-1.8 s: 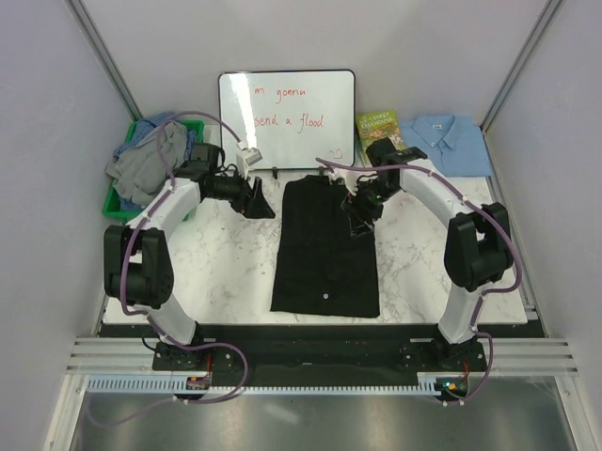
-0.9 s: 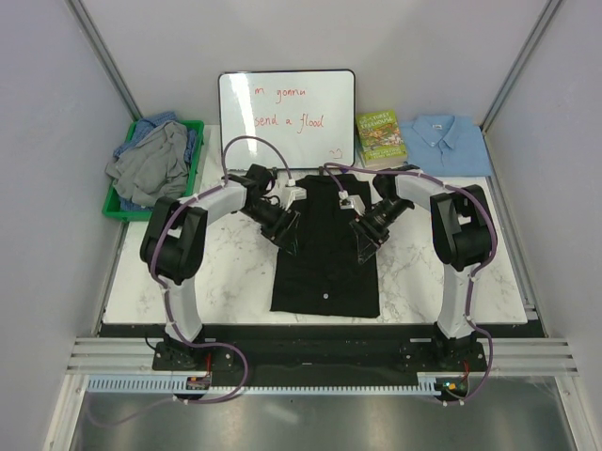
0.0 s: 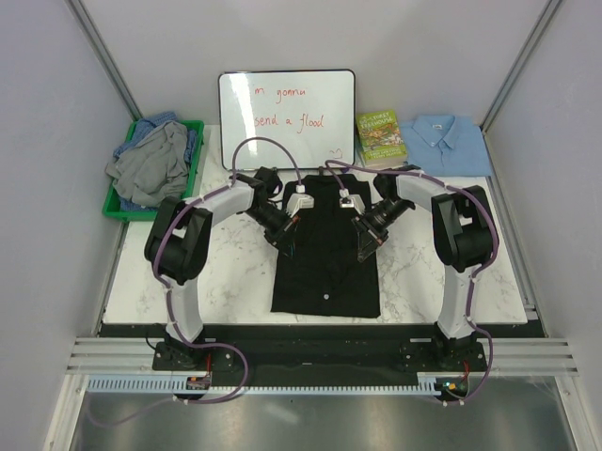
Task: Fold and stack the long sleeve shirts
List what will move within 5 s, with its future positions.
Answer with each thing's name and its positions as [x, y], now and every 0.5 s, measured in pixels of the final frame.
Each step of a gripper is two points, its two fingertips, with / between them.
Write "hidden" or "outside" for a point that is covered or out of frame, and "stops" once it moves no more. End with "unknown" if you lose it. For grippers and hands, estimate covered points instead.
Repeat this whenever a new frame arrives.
robot's left gripper: [295, 257]/[295, 257] [296, 238]/[296, 238] [294, 239]/[295, 240] [286, 231]/[293, 238] [307, 280]/[313, 279] [309, 268]/[316, 266] [296, 252]/[306, 255] [285, 240]/[297, 244] [295, 247]/[299, 249] [303, 242]/[303, 242] [296, 239]/[299, 241]
robot's right gripper: [359, 259]/[359, 259] [360, 241]/[360, 241] [359, 244]/[360, 243] [366, 237]/[374, 232] [344, 281]/[348, 281] [347, 273]/[352, 274] [335, 246]/[345, 239] [333, 242]/[341, 234] [337, 241]/[338, 240] [343, 238]/[346, 235] [342, 237]/[345, 233]

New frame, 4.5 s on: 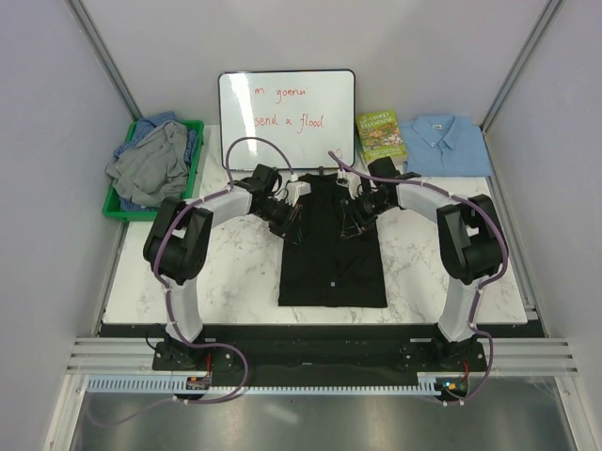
robot's left gripper: [301, 243]/[303, 244] [296, 239]/[299, 241] [300, 257]/[304, 261] [322, 298]/[327, 299] [320, 286]/[324, 290] [300, 298]/[306, 296] [295, 272]/[302, 276] [307, 299]/[307, 320] [313, 300]/[312, 315] [331, 262]/[344, 296] [323, 253]/[327, 286]
robot's right gripper: [342, 237]/[347, 234] [339, 244]/[341, 241] [337, 262]/[338, 261] [336, 261]/[337, 260] [336, 255]/[339, 254] [342, 295]/[344, 295] [344, 290]/[347, 290] [324, 251]/[326, 250] [327, 259]/[329, 258] stops

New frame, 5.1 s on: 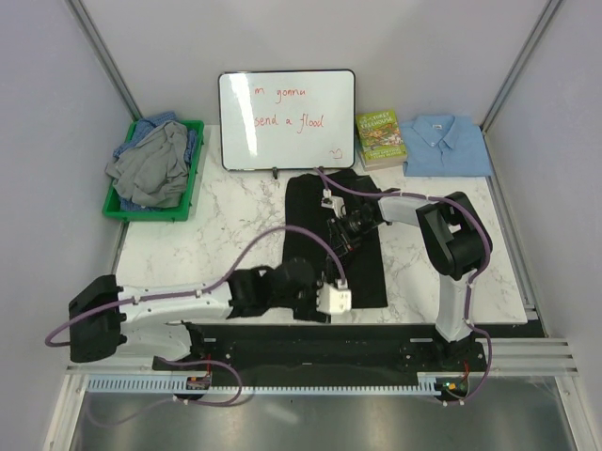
black buttoned shirt: [333, 242] [334, 244] [334, 244] [338, 258] [335, 267] [331, 276] [328, 286] [325, 295] [325, 293] [327, 285] [325, 283]
robot's left gripper: [322, 271]/[322, 303] [322, 296]/[319, 316] [328, 298]/[325, 316] [325, 315]/[325, 315] [319, 318]/[319, 318] [336, 243]/[336, 243] [319, 261]/[319, 261] [316, 282]/[316, 282] [316, 280]/[316, 280] [323, 248]/[323, 248] [321, 243]/[321, 243]
robot's right gripper: [328, 261]/[329, 260] [328, 263]/[330, 262] [329, 263]/[331, 262] [329, 275]/[332, 274] [338, 216]/[343, 213] [340, 223]/[343, 221] [338, 242]/[340, 241] [328, 234]/[331, 232] [329, 249]/[331, 248] stops

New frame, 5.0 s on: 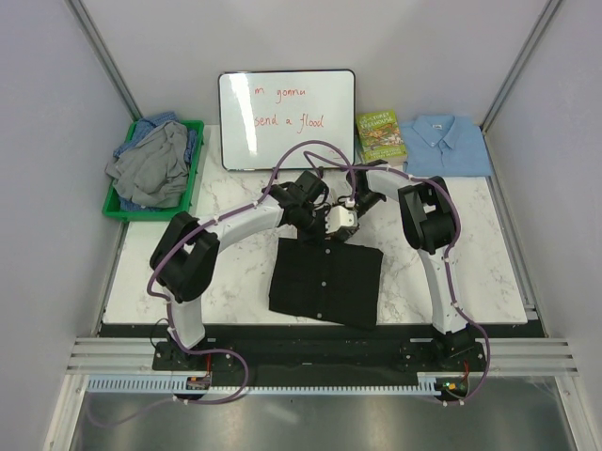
black buttoned shirt: [325, 283] [325, 278] [325, 278] [325, 271] [326, 264] [326, 257] stops
robot's left gripper: [321, 243]/[321, 243] [319, 231]/[320, 239] [290, 212]/[295, 225] [289, 228]/[295, 239] [289, 230]/[289, 230] [282, 218]/[287, 222] [272, 178]/[287, 198] [309, 285]/[319, 285] [308, 292]/[318, 283] [300, 272]/[308, 269] [319, 232]/[330, 227]
robot's right gripper: [331, 250]/[332, 249] [333, 239]/[335, 236] [362, 222]/[369, 213] [370, 255]/[375, 250] [371, 246]/[371, 246] [364, 229]/[373, 223] [356, 184]/[375, 171] [320, 280]/[331, 281] [328, 285]/[340, 291] [341, 264]/[351, 270] [328, 230]/[339, 237]

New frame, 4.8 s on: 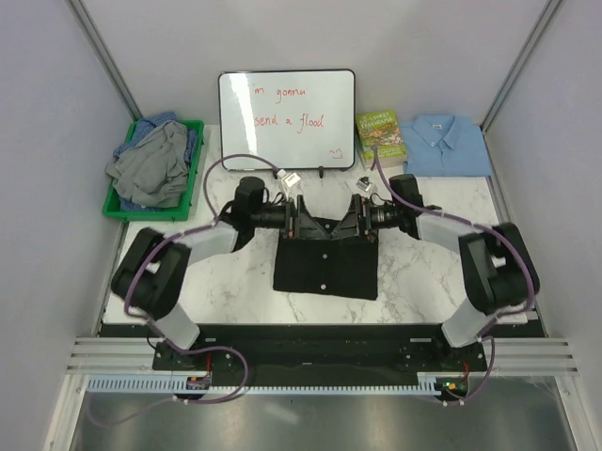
black buttoned shirt: [326, 258] [327, 258] [329, 258] [338, 254] [343, 248] [341, 247] [341, 247] [341, 246] [320, 230] [279, 201] [262, 205]
robot's left gripper: [319, 236]/[327, 236] [304, 230]/[315, 222] [311, 208]/[323, 206] [300, 228]/[314, 223] [266, 231]/[279, 228] [288, 257]/[299, 248] [304, 249]/[312, 241] [308, 246]/[314, 240] [308, 239]/[308, 239] [276, 190]/[276, 190] [279, 228]/[279, 228]
robot's right gripper: [331, 237]/[340, 242] [332, 230]/[341, 237] [339, 218]/[348, 222] [345, 224]/[357, 228] [300, 236]/[306, 220] [345, 223]/[357, 215] [348, 236]/[360, 229] [348, 236]/[359, 229] [342, 236]/[359, 228] [362, 215]/[383, 211] [369, 222]/[388, 223]

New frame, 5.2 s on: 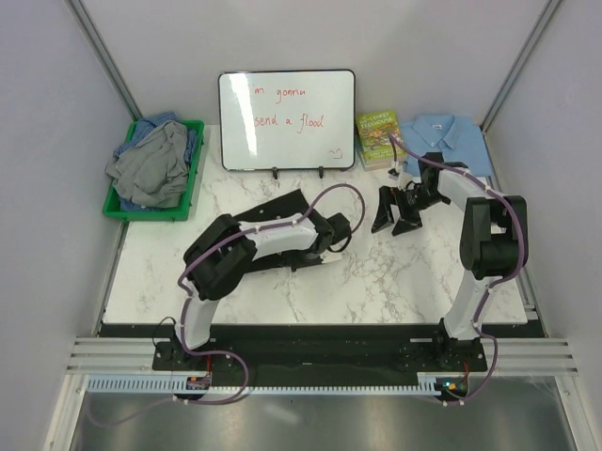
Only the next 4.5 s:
black buttoned shirt: [271, 235] [295, 248] [295, 249] [295, 247] [294, 245] [294, 245] [295, 245] [297, 245] [298, 246] [312, 253]
robot's left gripper: [283, 263]/[283, 263] [343, 247]/[352, 261] [285, 235]/[292, 243] [284, 276]/[288, 282] [296, 264]/[302, 277] [297, 272]/[301, 280] [299, 286]/[299, 286] [305, 281]/[310, 291] [281, 232]/[288, 236] [321, 271]/[328, 274]
robot's right gripper: [372, 231]/[391, 234] [372, 234]/[390, 239] [352, 240]/[364, 245] [342, 231]/[342, 231] [340, 227]/[350, 230] [336, 231]/[343, 234] [338, 232]/[338, 232] [339, 231]/[339, 231] [349, 219]/[359, 219] [360, 252]/[371, 255]

